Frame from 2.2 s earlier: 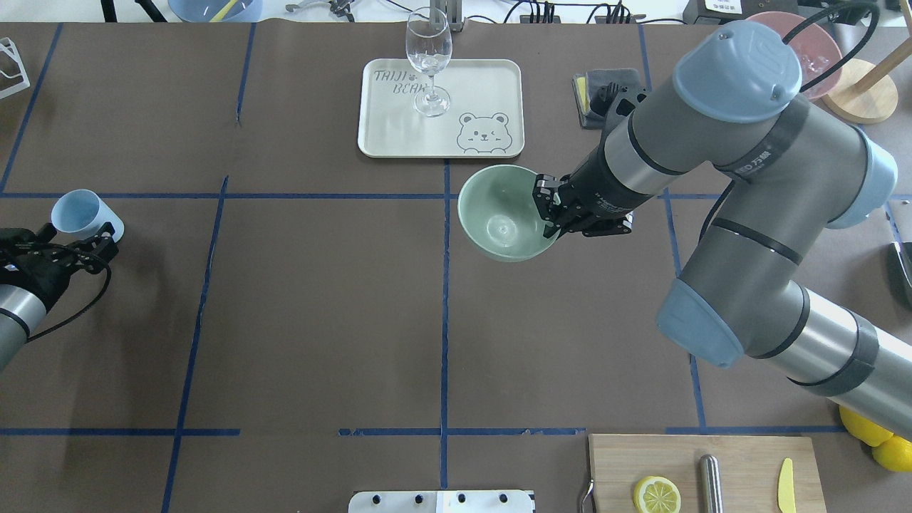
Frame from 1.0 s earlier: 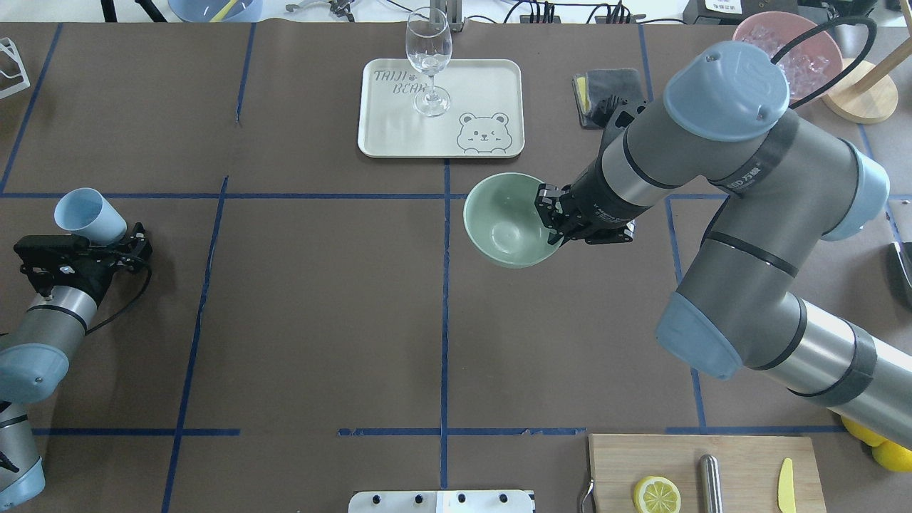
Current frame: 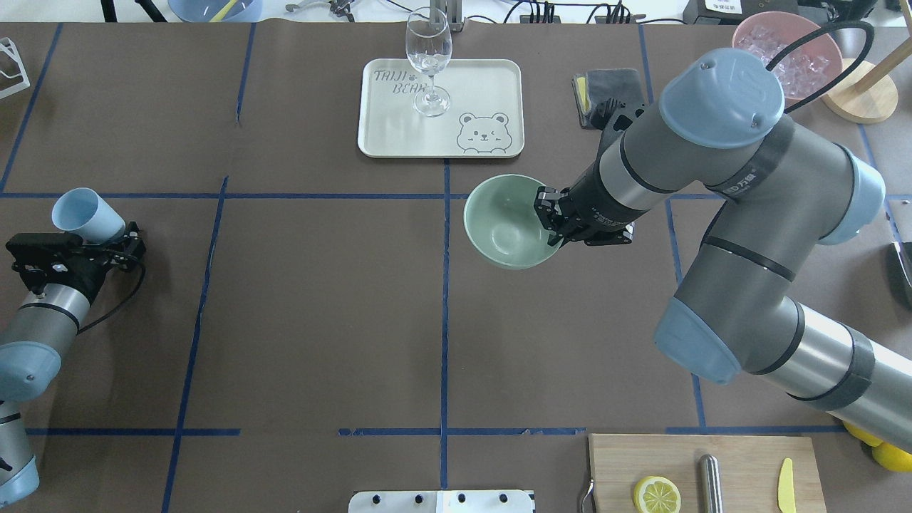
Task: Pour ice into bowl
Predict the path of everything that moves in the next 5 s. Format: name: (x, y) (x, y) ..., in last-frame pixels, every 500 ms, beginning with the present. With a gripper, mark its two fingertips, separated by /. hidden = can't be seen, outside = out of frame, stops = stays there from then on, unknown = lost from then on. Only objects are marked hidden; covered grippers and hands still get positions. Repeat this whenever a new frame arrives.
light blue cup: (88, 217) (88, 216) (87, 209) (82, 186) (80, 164) (82, 156) (91, 151) (117, 157) (198, 197) (277, 235) (301, 246)
green bowl: (512, 221) (512, 221) (510, 223) (498, 238) (454, 259) (396, 271) (354, 279) stops
small batch of ice cubes: hidden hidden hidden hidden hidden hidden hidden (131, 170) (198, 208) hidden hidden
robot's left gripper: (79, 223)/(133, 224) (75, 217)/(129, 217) (81, 213)/(128, 213) (78, 176)/(120, 179) (78, 151)/(122, 157) (78, 147)/(123, 158) (81, 143)/(127, 156) (119, 154)/(166, 171) (201, 195)/(245, 214) (268, 223)/(305, 245) (279, 219)/(301, 245)
robot's right gripper: (552, 240)/(555, 242) (552, 240)/(555, 241) (551, 241)/(554, 242) (536, 259)/(539, 260) (451, 300)/(454, 301) (392, 290)/(395, 290) (372, 260)/(411, 270) (422, 230)/(477, 247) (500, 226)/(555, 239) (519, 227)/(573, 239) (523, 229)/(577, 241)

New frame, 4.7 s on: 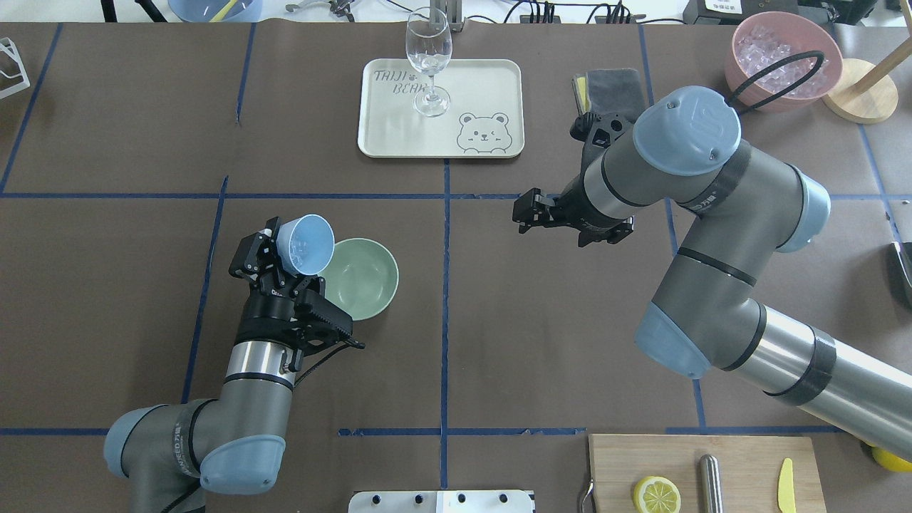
light blue cup: (304, 245) (300, 247) (298, 247) (296, 244) (294, 243) (289, 239) (282, 235) (188, 233) (128, 231) (100, 234) (80, 239)
robot's left gripper: (275, 222)/(306, 246) (283, 218)/(297, 244) (292, 215)/(290, 240) (294, 216)/(284, 238) (295, 217)/(280, 236) (293, 209)/(281, 230) (263, 207)/(255, 230) (172, 199)/(175, 225) (108, 198)/(130, 229) (84, 213)/(126, 240) (70, 232)/(115, 244)
robot's right gripper: (523, 228)/(577, 241) (523, 229)/(577, 241) (522, 230)/(576, 242) (521, 230)/(575, 242) (519, 230)/(573, 241) (517, 230)/(571, 242) (511, 233)/(566, 245) (495, 243)/(549, 253) (488, 249)/(543, 259) (479, 251)/(534, 261) (475, 254)/(530, 264)

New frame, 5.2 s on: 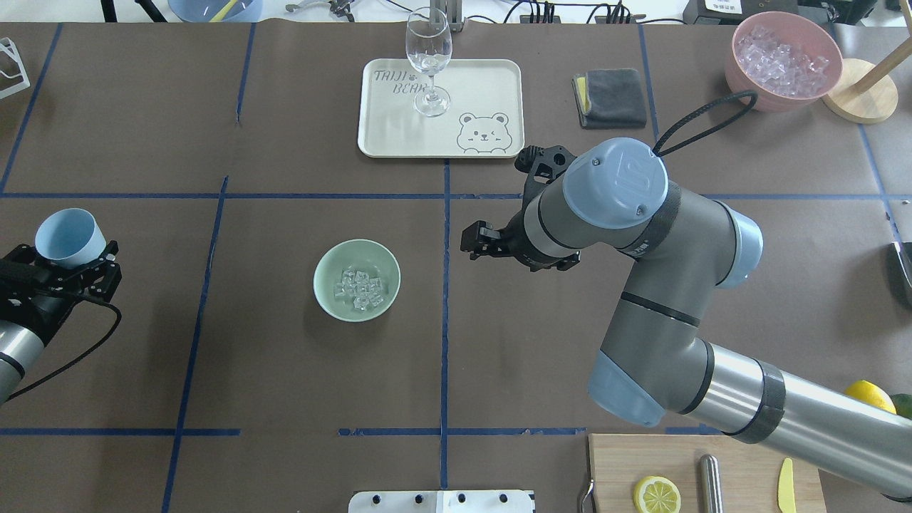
light blue cup: (73, 241) (73, 241) (68, 245) (64, 249) (64, 252) (90, 257) (93, 261) (86, 261) (79, 261) stops
green bowl: (356, 279) (356, 279) (356, 279) (356, 279) (356, 279) (356, 279) (358, 282) (355, 282) (352, 282) (348, 265) (419, 241)
small batch of ice cubes: (361, 288) (361, 288) (361, 288) (361, 288) (361, 288) (361, 288) (362, 292) (360, 292) (358, 292) (355, 278) (419, 254)
robot's left gripper: (70, 236)/(114, 243) (70, 240)/(112, 243) (69, 241)/(110, 243) (59, 246)/(102, 247) (59, 247)/(107, 248) (71, 246)/(127, 249) (74, 246)/(129, 249) (65, 240)/(122, 244) (47, 220)/(107, 226) (25, 196)/(89, 204) outside/(46, 167)
robot's right gripper: (472, 255)/(527, 266) (455, 259)/(509, 270) (401, 251)/(456, 262) (375, 256)/(430, 266) (372, 266)/(425, 274) (369, 280)/(419, 287) (392, 293)/(402, 294) (394, 294)/(400, 295) (390, 290)/(394, 291) (386, 278)/(390, 279) (451, 251)/(455, 251)

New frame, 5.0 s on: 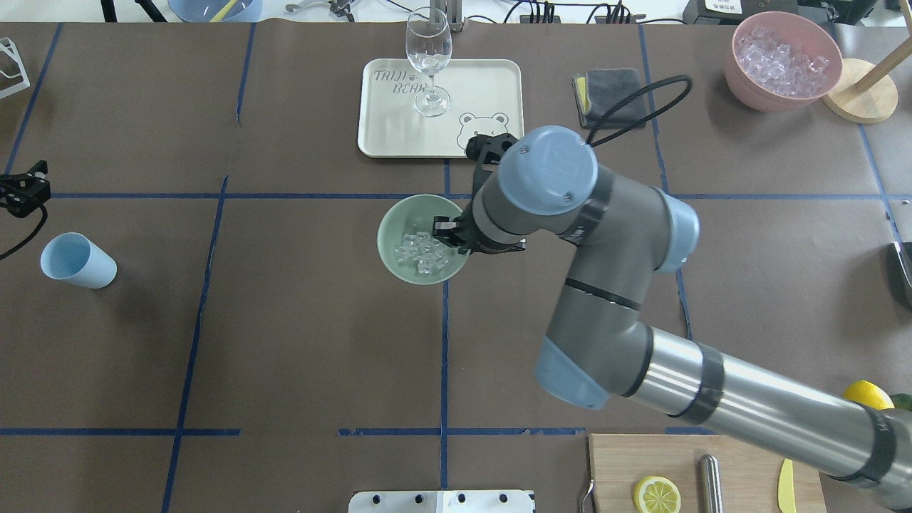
green bowl: (423, 239) (545, 239) (683, 252) (736, 261) (788, 271) stops
small batch of ice cubes: (423, 252) (539, 253) (666, 264) (719, 273) (771, 282) stops
robot's left gripper: outside/(44, 166) outside outside outside outside outside outside outside outside outside outside
robot's right gripper: (457, 250)/(461, 250) (590, 245)/(594, 246) (702, 256)/(705, 256) (786, 264)/(789, 264) (814, 273)/(820, 273) (837, 249)/(878, 250) (886, 207)/outside outside outside outside outside

